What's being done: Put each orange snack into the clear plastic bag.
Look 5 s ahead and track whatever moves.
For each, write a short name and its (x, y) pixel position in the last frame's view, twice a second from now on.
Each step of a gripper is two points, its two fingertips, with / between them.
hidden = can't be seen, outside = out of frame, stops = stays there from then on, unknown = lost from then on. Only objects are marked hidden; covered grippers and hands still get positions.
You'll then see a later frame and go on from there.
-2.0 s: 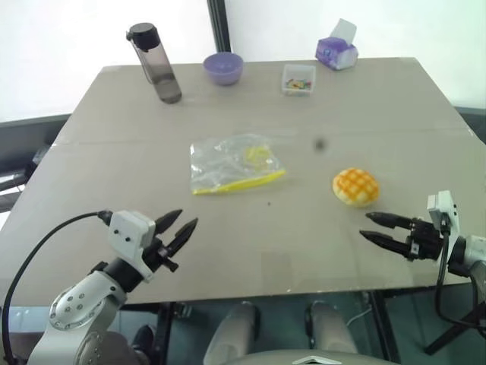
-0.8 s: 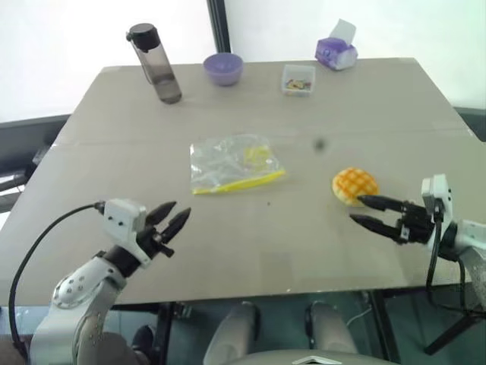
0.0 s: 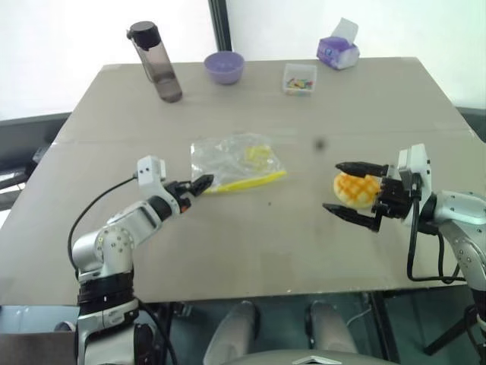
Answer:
clear plastic bag with yellow zip: (235, 164) (244, 165) (251, 167) (250, 168) (259, 157) (270, 143) (272, 139) (267, 136) (257, 142) stops
left gripper: (208, 176)/(214, 176) (209, 181)/(213, 182) (224, 193)/(229, 195) (235, 189)/(239, 190) (234, 166)/(238, 167) (230, 135)/(235, 136) (239, 133)/(254, 141) (246, 135)/(260, 150) (247, 148)/(261, 164) (248, 148)/(264, 164) (255, 154)/(260, 157)
right gripper: (335, 166)/(322, 205) (330, 161)/(315, 201) (322, 167)/(308, 204) (298, 160)/(286, 192) (298, 140)/(290, 166) (304, 122)/(297, 138) (298, 118)/(295, 126) (289, 119)/(286, 125) (285, 120)/(282, 127) stops

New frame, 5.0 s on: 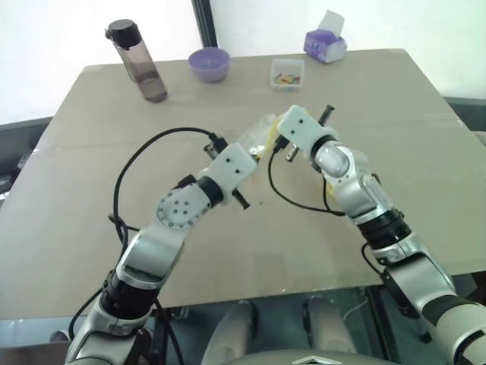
clear plastic bag with yellow zip: (259, 139) (260, 141) (263, 142) (262, 146) (258, 148) (262, 147) (258, 150) (255, 154) (258, 152) (262, 146) (263, 147)
left gripper: (255, 154)/(260, 157) (248, 155)/(251, 158) (238, 155)/(241, 158) (240, 157)/(242, 160) (239, 156)/(241, 159) (240, 157)/(242, 160) (246, 161)/(248, 165) (252, 165)/(255, 169) (250, 165)/(253, 169) stops
right gripper: (281, 119)/(278, 126) (293, 133)/(280, 148) (286, 132)/(281, 137) (264, 142)/(261, 147) (263, 144)/(261, 148) (263, 148)/(261, 153) (270, 153)/(267, 157) (280, 152)/(272, 167) (303, 149)/(285, 176) (347, 156)/(321, 176) (358, 175)/(339, 190)

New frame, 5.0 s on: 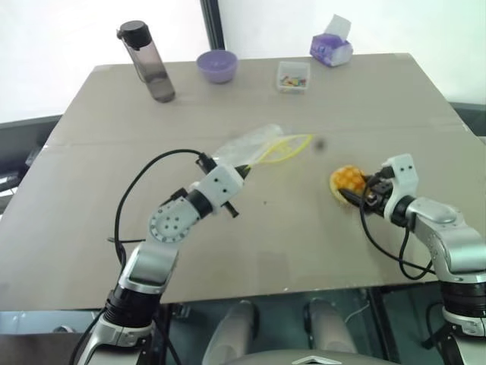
clear plastic bag with yellow zip: (263, 147) (261, 148) (259, 152) (255, 157) (258, 159) (274, 162) (270, 168) (270, 167) (273, 170) (273, 170) (285, 162)
round orange bun: (350, 185) (331, 170) (307, 163) (296, 167) (295, 167) (301, 168) (295, 169) (283, 165) (279, 173) (279, 173) (289, 164)
left gripper: (248, 164)/(251, 168) (249, 167)/(251, 171) (260, 174)/(263, 178) (272, 182)/(275, 186) (280, 188)/(282, 192) (277, 189)/(279, 193) (277, 191)/(279, 195) (286, 192)/(288, 195) (277, 179)/(279, 182) (276, 178)/(279, 182) (272, 169)/(274, 173)
right gripper: (358, 175)/(339, 190) (336, 165)/(330, 172) (314, 158)/(307, 166) (302, 160)/(297, 169) (301, 160)/(295, 168) (309, 161)/(301, 169) (304, 162)/(299, 171) (285, 154)/(277, 163) (326, 170)/(319, 190) (322, 160)/(317, 183) (329, 151)/(328, 158)

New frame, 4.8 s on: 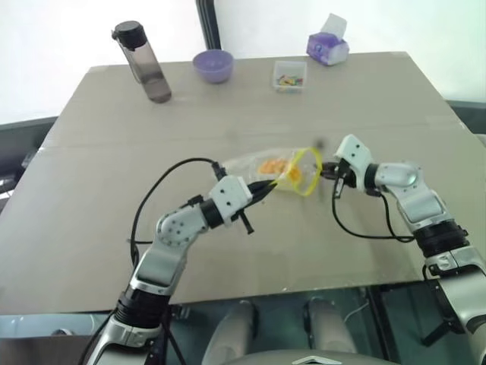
clear plastic bag with yellow zip: (273, 170) (305, 150) (317, 156) (308, 161) (307, 163) (310, 164) (310, 164) stops
round orange bun: (279, 172) (304, 153) (310, 160) (300, 168) (295, 173) stops
left gripper: (275, 179)/(277, 183) (267, 154)/(270, 157) (270, 152)/(272, 156) (271, 152)/(274, 155) stops
right gripper: (319, 165)/(317, 172) (345, 130)/(343, 137) (358, 138)/(355, 154) (319, 132)/(317, 151) (320, 128)/(319, 148) (314, 132)/(314, 151) (281, 138)/(281, 156) (279, 143)/(279, 152) (278, 142)/(279, 153) (281, 143)/(281, 152) (284, 147)/(284, 153)

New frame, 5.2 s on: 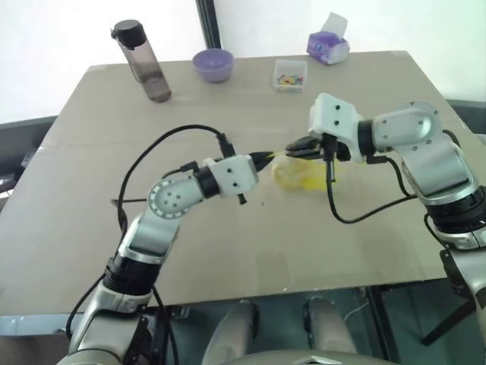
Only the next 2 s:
clear plastic bag with yellow zip: (308, 168) (298, 166) (298, 157) (287, 146) (288, 174)
round orange bun: (292, 172) (286, 170) (283, 167) (281, 147) (283, 167)
left gripper: (273, 152)/(275, 156) (256, 155)/(257, 159) (253, 146)/(254, 150) (255, 152)/(256, 156) (227, 175)/(247, 196)
right gripper: (286, 148)/(286, 154) (317, 146)/(317, 151) (341, 124)/(340, 130) (340, 133)/(340, 138) (354, 185)/(348, 198)

